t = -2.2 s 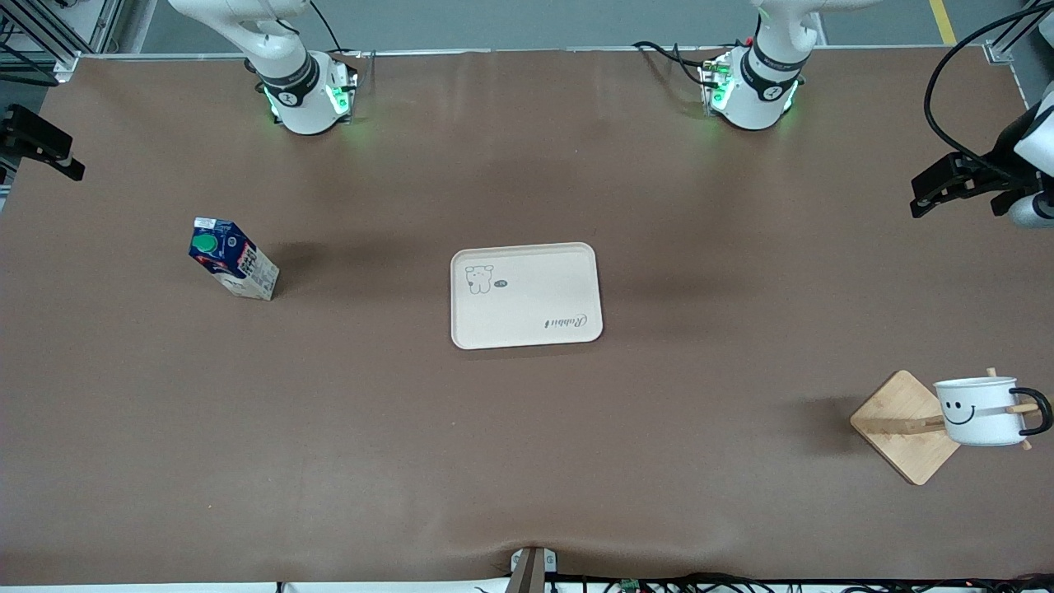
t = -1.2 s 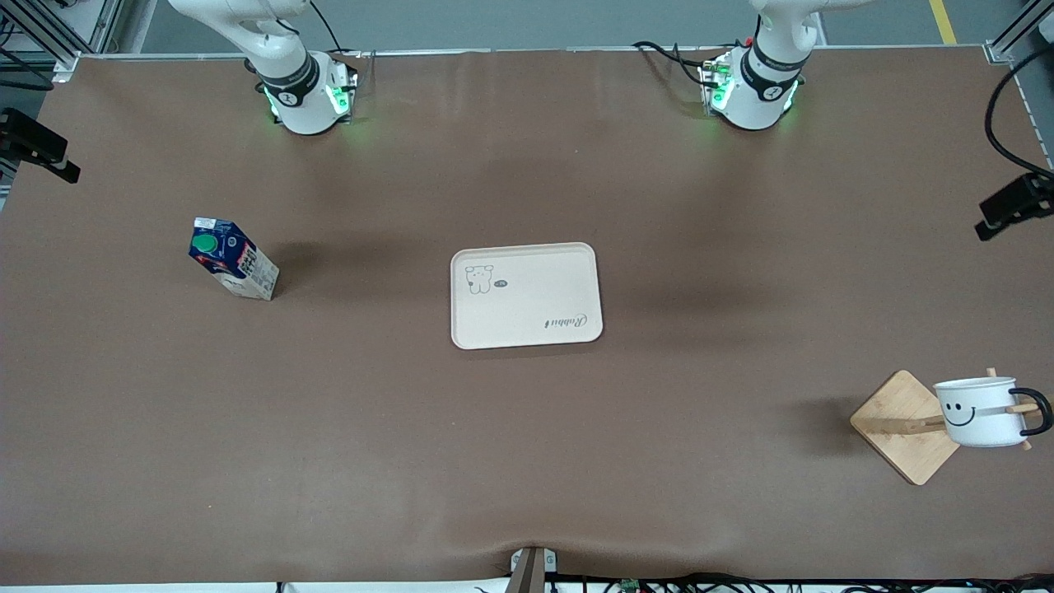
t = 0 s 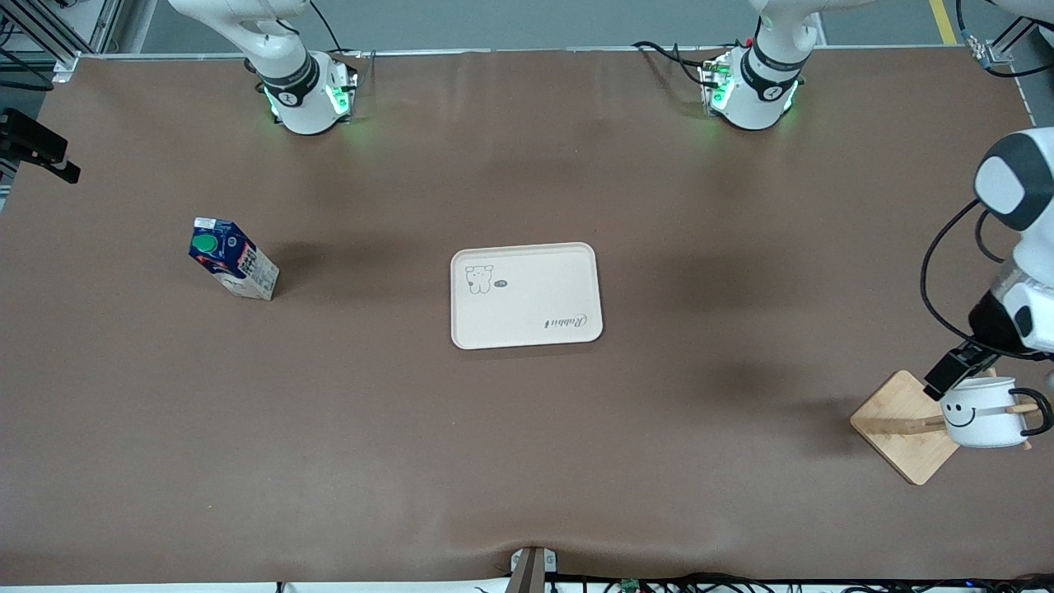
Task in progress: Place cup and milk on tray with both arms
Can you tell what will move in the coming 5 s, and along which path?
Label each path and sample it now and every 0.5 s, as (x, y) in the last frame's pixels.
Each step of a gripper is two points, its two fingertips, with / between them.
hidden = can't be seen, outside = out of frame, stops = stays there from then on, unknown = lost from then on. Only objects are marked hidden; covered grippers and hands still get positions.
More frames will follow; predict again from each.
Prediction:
white smiley mug: (983, 412) (983, 412) (983, 412) (983, 412) (983, 412) (983, 412) (983, 415) (983, 419) (975, 416) (902, 393) (764, 354)
robot's left gripper: (936, 395)/(978, 367) (925, 388)/(964, 359) (930, 393)/(966, 365) (928, 408)/(963, 381) (940, 412)/(978, 387) (943, 417)/(967, 401) (947, 417)/(951, 415) (946, 419)/(951, 417) (931, 412)/(936, 410) (872, 384)/(877, 382) (732, 336)/(737, 335)

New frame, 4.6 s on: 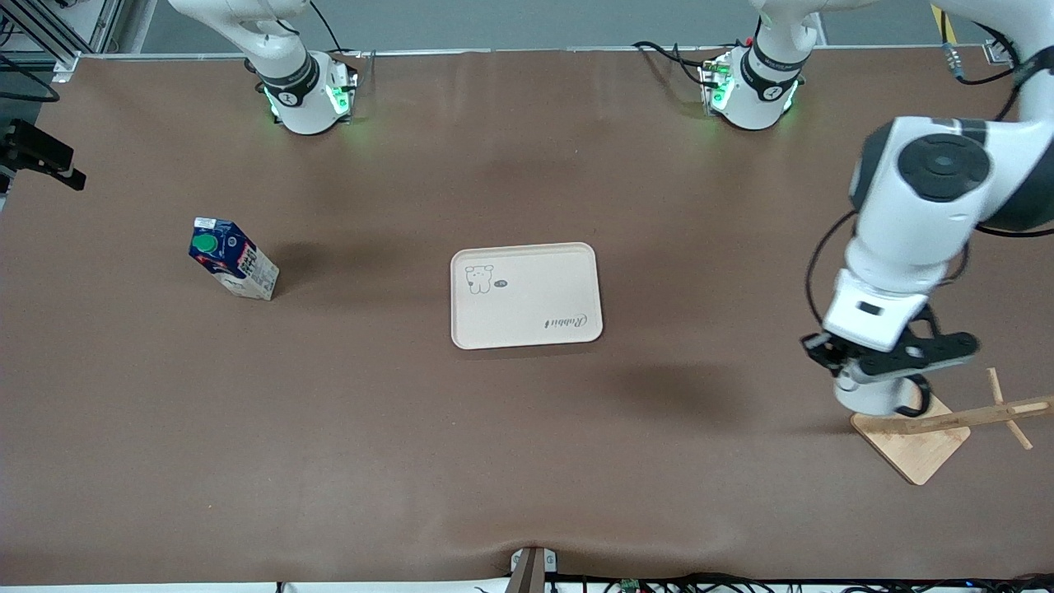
white smiley mug: (875, 384) (720, 343) (632, 292) (581, 266) (570, 261) (568, 261) (569, 263) (570, 264) hidden (570, 264) (570, 264)
robot's left gripper: (835, 371)/(841, 370) (692, 323)/(698, 323) (590, 285)/(594, 285) (551, 259)/(555, 259) (544, 249)/(548, 249) (545, 252)/(549, 251) (544, 254)/(553, 253) (527, 260)/(567, 257) (589, 273)/(641, 263) (750, 291)/(807, 272) (817, 292)/(882, 270)
robot's right gripper: (9, 186)/(81, 184) (22, 199)/(92, 196) (59, 237)/(123, 234) (58, 242)/(122, 239) (62, 244)/(125, 242) (78, 251)/(138, 249) (115, 267)/(172, 263) (148, 260)/(200, 257) (165, 241)/(212, 242) (179, 238)/(224, 241) (196, 240)/(239, 245)

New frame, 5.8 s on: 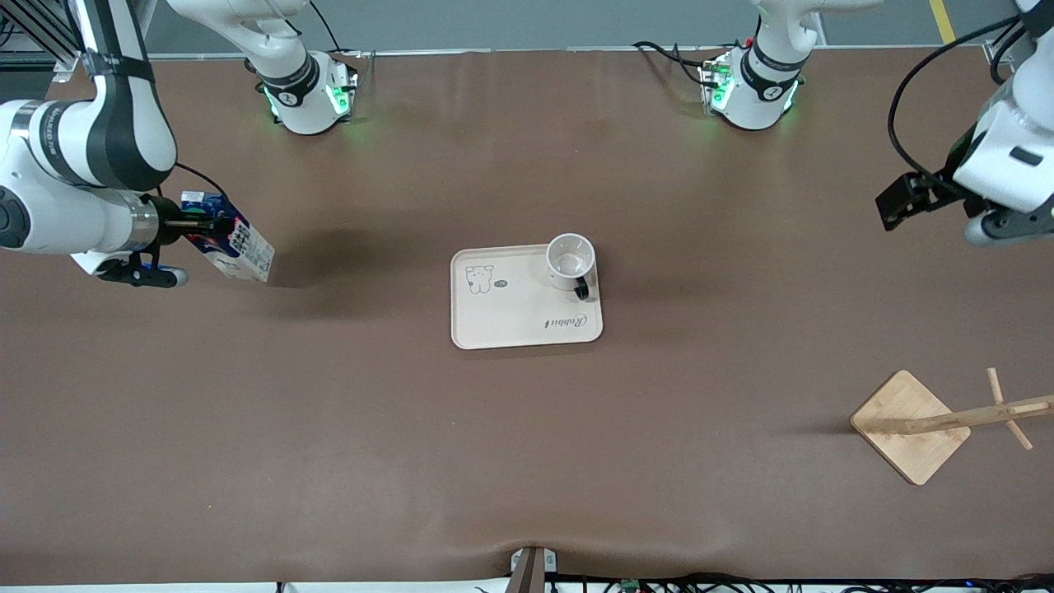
blue and white milk carton: (227, 237) (284, 230) (352, 250) (426, 262) (455, 272) (470, 274) (471, 278) (474, 277) stops
robot's left gripper: (889, 224)/(964, 212) (893, 186)/(964, 176) (870, 183)/(940, 176) (865, 194)/(935, 188) (865, 198)/(934, 192) (863, 199)/(932, 193) (863, 205)/(932, 198) (860, 208)/(929, 202) (868, 208)/(938, 201) (866, 223)/(935, 217) (872, 234)/(939, 227)
robot's right gripper: (195, 220)/(230, 224) (253, 213)/(289, 218) (323, 233)/(358, 241) (404, 246)/(439, 252) (433, 261)/(467, 264) (447, 264)/(481, 264) (449, 272)/(483, 270) (452, 269)/(486, 266) (453, 272)/(495, 268) stops

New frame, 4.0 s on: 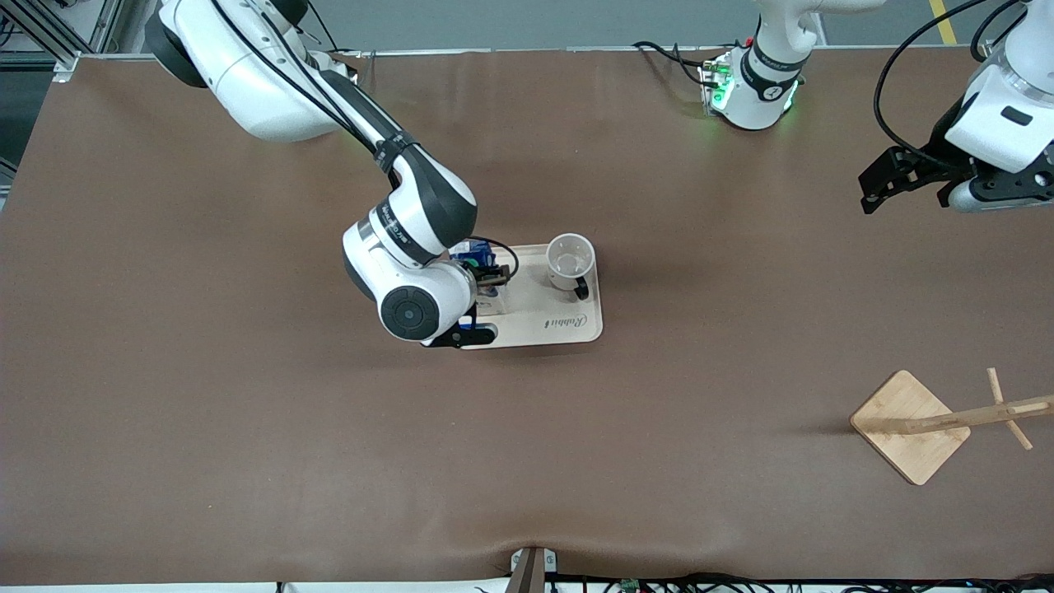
robot's left gripper: (868, 208)/(938, 201) (866, 223)/(935, 217) (872, 234)/(939, 227) (875, 225)/(944, 219) (880, 202)/(951, 197) (890, 200)/(963, 195) stops
robot's right gripper: (453, 272)/(495, 268) (453, 274)/(499, 270) (454, 276)/(500, 272) (453, 278)/(499, 275) (447, 274)/(494, 271) (451, 273)/(498, 270) (393, 278)/(443, 279) (303, 309)/(360, 309) (189, 277)/(253, 282) (82, 254)/(150, 257) (27, 202)/(99, 200)

